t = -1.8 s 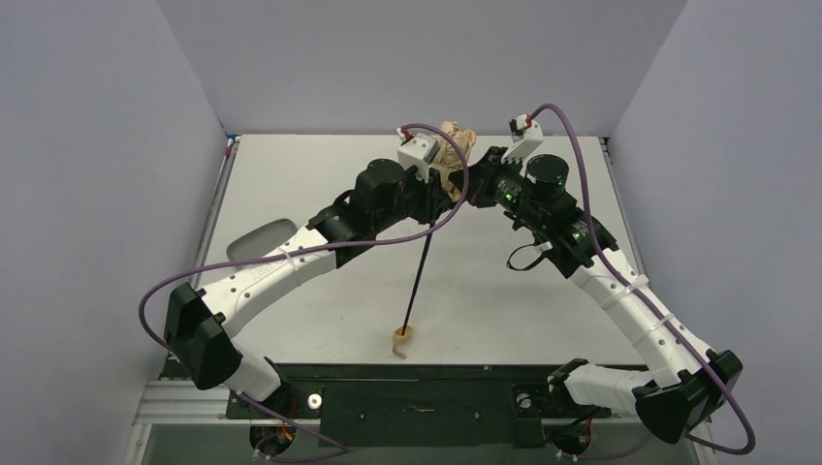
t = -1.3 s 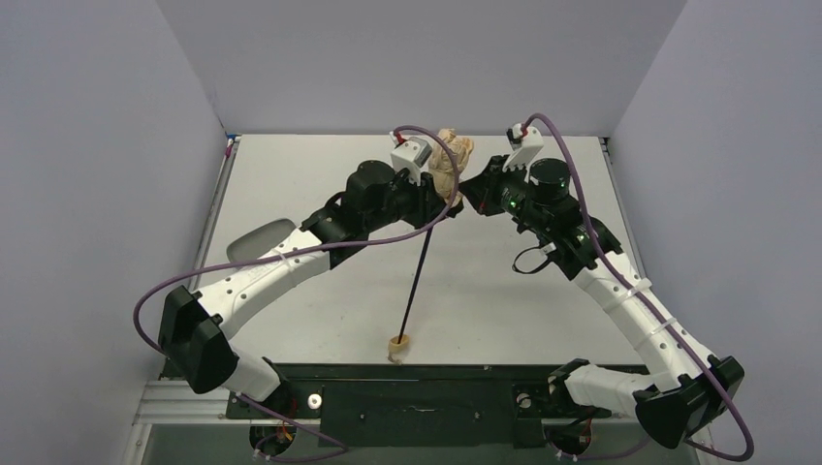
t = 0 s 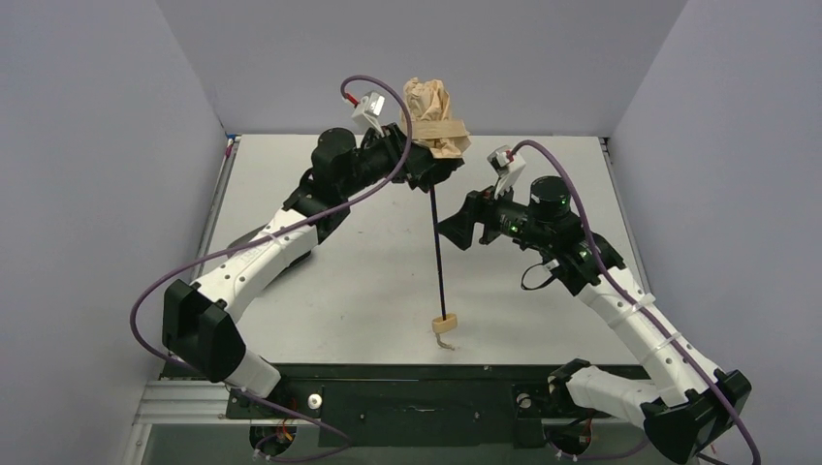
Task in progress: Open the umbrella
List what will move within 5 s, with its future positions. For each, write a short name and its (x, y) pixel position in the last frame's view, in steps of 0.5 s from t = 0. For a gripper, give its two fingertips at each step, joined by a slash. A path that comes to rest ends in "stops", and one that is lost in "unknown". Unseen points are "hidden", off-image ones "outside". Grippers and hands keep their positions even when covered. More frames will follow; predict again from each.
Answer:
beige and black umbrella: (435, 167) (441, 159) (442, 156) (425, 184) (433, 198) (424, 220) (416, 231) (409, 221) (435, 212) (449, 227) (460, 235)
robot's left gripper: (437, 156)/(442, 156) (441, 150)/(446, 149) (378, 120)/(404, 129) (389, 134)/(409, 179) (437, 189)/(432, 218) (439, 203)/(437, 209) (431, 221)/(431, 225) (404, 181)/(406, 185) (418, 157)/(419, 160) (439, 184)/(440, 187) (435, 185)/(440, 194)
robot's right gripper: (437, 225)/(460, 211) (433, 208)/(435, 207) (447, 194)/(449, 194) (449, 195)/(451, 196) (449, 202)/(451, 203) (442, 219)/(444, 219) (472, 152)/(490, 151) (550, 106)/(568, 113) (465, 145)/(491, 134) (434, 126)/(465, 116) (444, 128)/(448, 126)

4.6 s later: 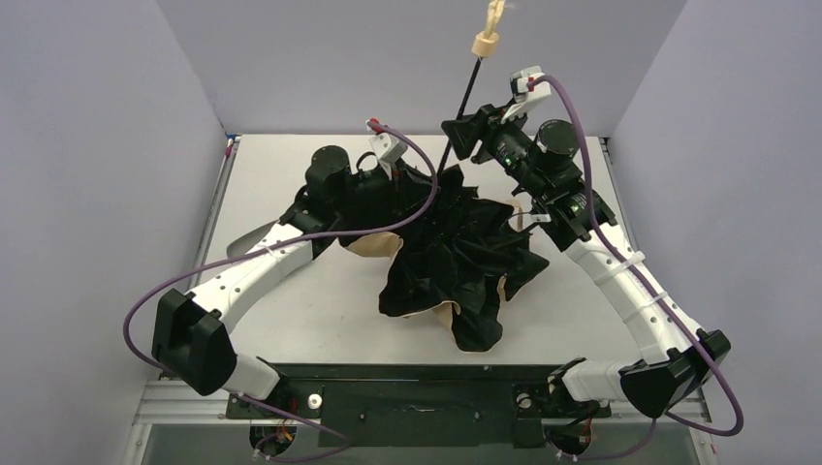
beige and black umbrella: (452, 231) (462, 236) (476, 252) (479, 254) (471, 256) (462, 258) (454, 259) (453, 251) (450, 262) (446, 265) (442, 262)
robot's left gripper: (438, 184)/(440, 187) (419, 179)/(432, 201) (395, 213)/(409, 244) (372, 241)/(372, 243) (377, 210)/(387, 232) (451, 231)/(453, 242) (421, 259)/(421, 260) (381, 273)/(381, 274) (386, 228)/(394, 241) (416, 200)/(424, 200) (444, 213)/(448, 210)
robot's right gripper: (445, 122)/(460, 117) (449, 135)/(453, 133) (454, 154)/(458, 151) (463, 154)/(467, 151) (461, 157)/(465, 154) (451, 159)/(454, 156) (454, 148)/(457, 146) (465, 132)/(469, 130) (448, 161)/(452, 159) (439, 160)/(442, 158) (433, 164)/(436, 161)

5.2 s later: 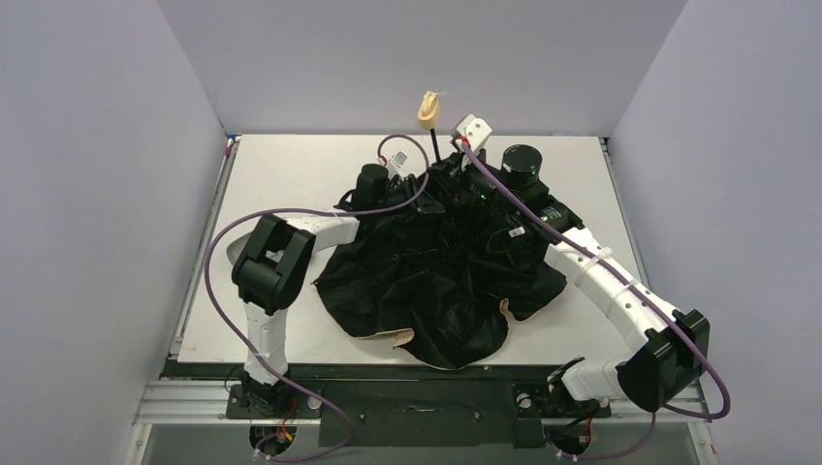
robot's left gripper: (440, 214)/(444, 210) (416, 219)/(421, 215) (416, 220)/(425, 214) (412, 199)/(420, 195) (412, 243)/(424, 238) (394, 265)/(408, 258) (388, 263)/(403, 256) (411, 241)/(423, 238) (399, 272)/(411, 265) (401, 259)/(412, 253) (417, 207)/(428, 203)
robot's right gripper: (427, 169)/(430, 165) (441, 173)/(460, 154) (486, 182)/(506, 173) (470, 210)/(475, 210) (461, 235)/(471, 235) (485, 257)/(501, 256) (489, 248)/(505, 245) (460, 261)/(469, 259) (479, 290)/(487, 292) (477, 269)/(484, 271) (469, 195)/(475, 198)

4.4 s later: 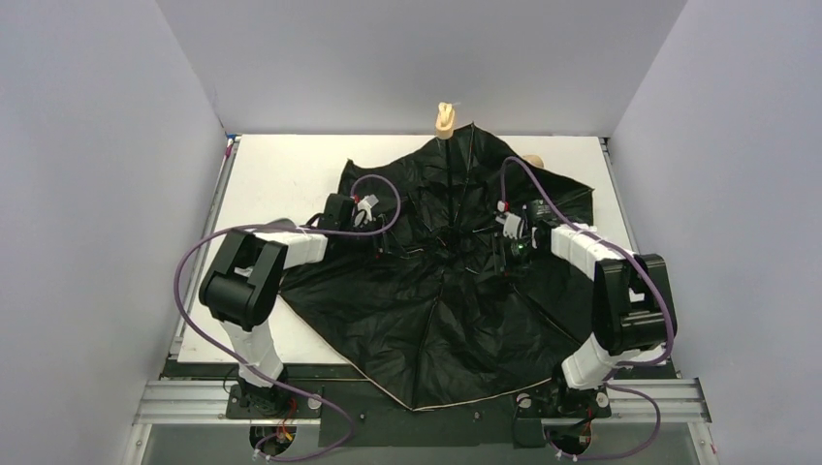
robot's left gripper: (397, 264)/(409, 257) (415, 210)/(425, 206) (423, 223)/(433, 217) (411, 223)/(421, 215) (387, 178)/(412, 177) (367, 155)/(395, 174) (394, 200)/(417, 226) (418, 208)/(441, 232) (440, 207)/(458, 225) (458, 203)/(465, 209) (454, 209)/(464, 218)
robot's right gripper: (478, 280)/(486, 282) (472, 201)/(478, 203) (459, 197)/(464, 199) (477, 213)/(483, 216) (488, 159)/(508, 158) (485, 167)/(517, 148) (441, 178)/(466, 155) (441, 160)/(452, 154) (446, 153)/(450, 151) stops

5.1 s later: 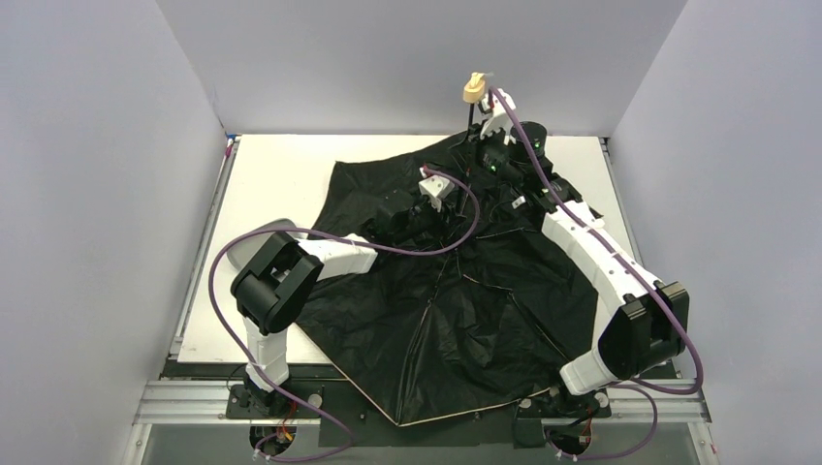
beige and black umbrella: (444, 274) (447, 272) (446, 269) (432, 247) (397, 204) (345, 139) (317, 112) (350, 119) (378, 127) (386, 124) (393, 121)
robot's left gripper: (454, 209)/(464, 218) (455, 205)/(467, 216) (469, 209)/(472, 213) (477, 193)/(479, 196) (444, 157)/(446, 160) (421, 121)/(423, 125) (406, 129)/(406, 132) (408, 145)/(407, 147) (419, 141)/(418, 143) (420, 134)/(419, 136) (421, 135)/(420, 136)
robot's right gripper: (450, 149)/(453, 147) (455, 144)/(458, 142) (462, 139)/(466, 138) (484, 139)/(493, 135) (499, 200)/(527, 186) (531, 201)/(560, 197) (520, 187)/(548, 178) (486, 234)/(505, 221) (465, 276)/(479, 264) (458, 289)/(463, 284) (457, 294)/(458, 293)

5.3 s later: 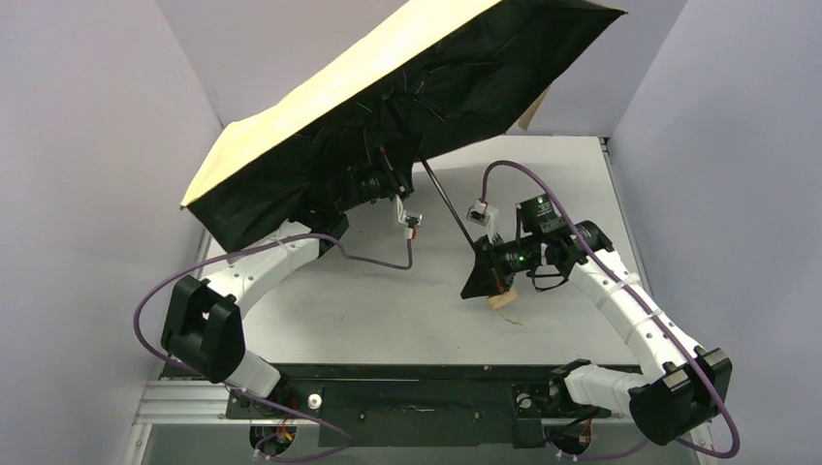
beige and black umbrella: (396, 121) (403, 116) (411, 114) (417, 106) (421, 99) (425, 92) (422, 91) (414, 96) (429, 85) (489, 63) (539, 62)
robot's left gripper: (421, 133)/(420, 136) (415, 119)/(414, 121) (412, 105)/(411, 107) (411, 88)/(410, 90) (416, 76)/(415, 79) (416, 64)/(415, 67) (416, 64)/(415, 67) (399, 71)/(397, 78) (388, 86)/(384, 99) (372, 111)/(373, 131) (373, 138)/(382, 170)
robot's right gripper: (462, 295)/(463, 294) (464, 287)/(465, 285) (462, 277)/(463, 275) (460, 261)/(461, 259) (462, 251)/(464, 249) (465, 239)/(468, 236) (466, 236)/(469, 232) (450, 248)/(453, 246) (446, 239)/(448, 238) (469, 212)/(472, 212) (510, 216)/(513, 216)

